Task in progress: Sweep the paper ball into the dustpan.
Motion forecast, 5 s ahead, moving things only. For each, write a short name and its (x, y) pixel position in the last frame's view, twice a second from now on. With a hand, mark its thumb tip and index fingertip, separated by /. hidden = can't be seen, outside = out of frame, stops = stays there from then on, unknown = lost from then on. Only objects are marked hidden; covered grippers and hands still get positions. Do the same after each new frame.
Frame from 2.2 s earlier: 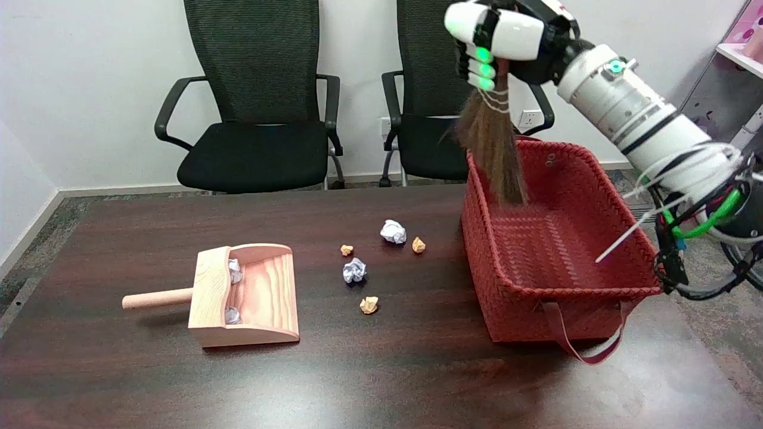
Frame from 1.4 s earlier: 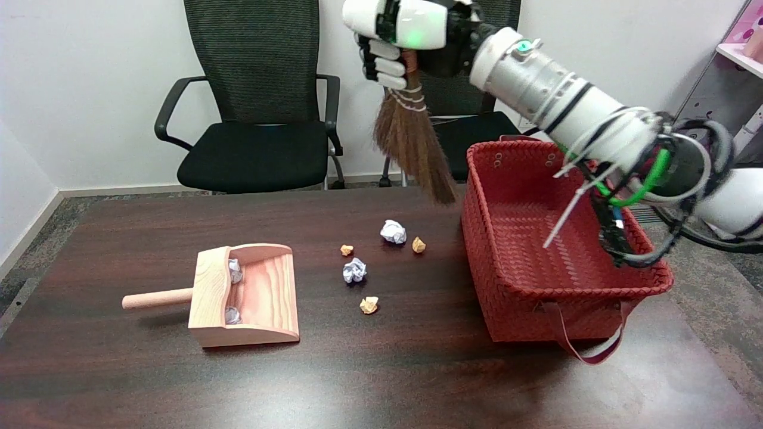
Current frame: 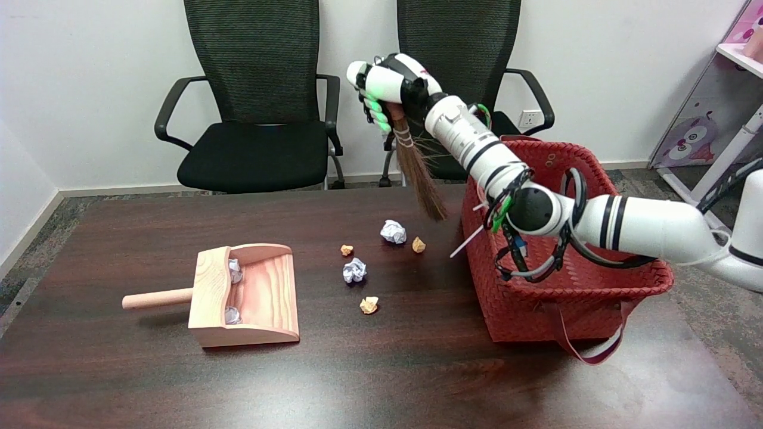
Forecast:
brown straw hand broom: (415, 156) (422, 178) (421, 200) (403, 223) (376, 243) (341, 251) (303, 247) (289, 235) (311, 211) (391, 200) (403, 224)
white paper ball: (393, 232) (393, 232) (393, 232) (389, 235) (369, 252) (330, 279) (281, 298) (253, 309) stops
grey-white paper ball: (354, 272) (354, 272) (354, 272) (354, 272) (350, 275) (330, 286) (292, 302) (272, 311) (280, 307) stops
small orange paper ball: (347, 250) (347, 250) (347, 250) (347, 250) (347, 250) hidden hidden (237, 302) stops
yellow paper ball: (418, 245) (418, 245) (418, 245) (418, 245) hidden (402, 266) stops
yellow paper ball: (370, 305) (370, 305) (370, 305) (370, 305) (365, 306) (350, 313) (326, 324) (312, 330) stops
white five-fingered robot hand: (361, 91)/(377, 107) (358, 123)/(375, 140) (347, 154)/(366, 170) (326, 178)/(347, 193) (310, 186)/(328, 200) (299, 168)/(314, 183) (295, 140)/(311, 161) (296, 117)/(313, 141) (302, 101)/(323, 125) (345, 119)/(360, 137) (337, 157)/(353, 172)

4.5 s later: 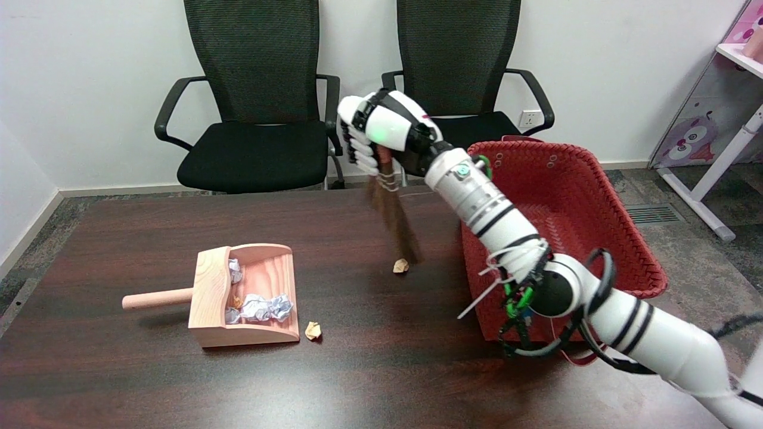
brown straw hand broom: (391, 200) (403, 224) (415, 248) (355, 267) (309, 276) (284, 263) (265, 241) (246, 219) (326, 195) (392, 181) (435, 173)
grey-white paper ball: (280, 307) (280, 307) (280, 307) (280, 307) (280, 307) (273, 304) (260, 299) (248, 293) stops
yellow paper ball: (401, 266) (401, 266) (401, 266) hidden hidden hidden hidden (271, 271) stops
yellow paper ball: (312, 330) (312, 330) (312, 330) (312, 330) (307, 332) (281, 342) (242, 357) (204, 372) (204, 372) (204, 372) (252, 358)
white five-fingered robot hand: (345, 119)/(360, 137) (337, 157)/(353, 172) (330, 194)/(347, 207) (283, 210)/(303, 222) (247, 200)/(264, 217) (234, 170)/(251, 191) (231, 134)/(252, 159) (228, 98)/(253, 126) (300, 93)/(323, 118) (365, 88)/(383, 110) (415, 81)/(427, 101)

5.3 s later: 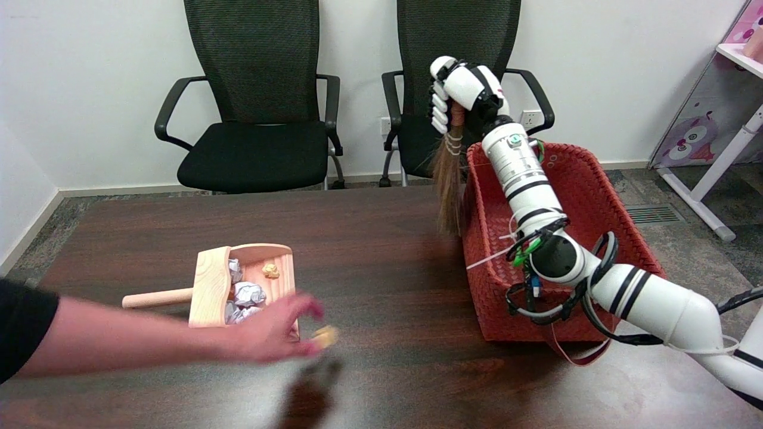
brown straw hand broom: (451, 169) (467, 161) (464, 166) (434, 195) (428, 222) (434, 230) (433, 233) (422, 235) (374, 246) (327, 258) (292, 262)
yellow paper ball: (324, 337) (423, 255) (424, 255) (424, 255) (424, 255) (424, 255) (423, 255) (418, 256) hidden hidden hidden
white five-fingered robot hand: (435, 75)/(445, 94) (460, 68)/(466, 86) (458, 70)/(464, 91) (412, 107)/(424, 126) (385, 139)/(400, 160) (377, 154)/(395, 175) (372, 163)/(390, 184) (361, 168)/(378, 187) (344, 161)/(360, 183) (327, 154)/(341, 178) (317, 144)/(331, 171)

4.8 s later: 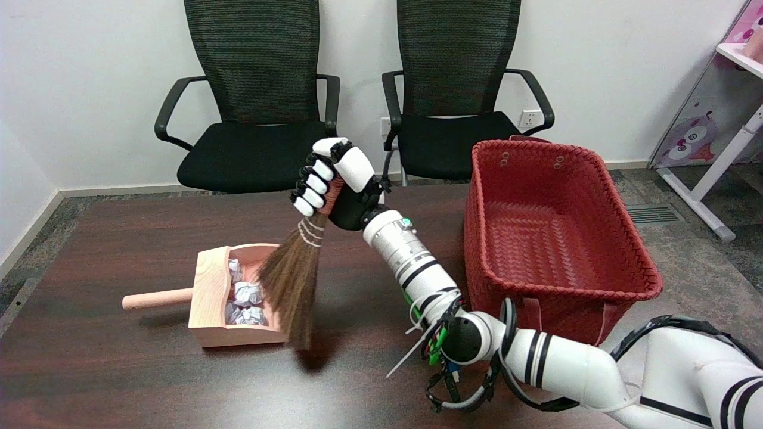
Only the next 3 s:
brown straw hand broom: (298, 265) (282, 258) (302, 226) (342, 192) (372, 184) (396, 186) (414, 182)
white five-fingered robot hand: (317, 150)/(330, 175) (317, 135)/(331, 166) (319, 110)/(336, 143) (334, 81)/(352, 114) (358, 72)/(377, 105) (383, 74)/(402, 105) (406, 67)/(425, 97)

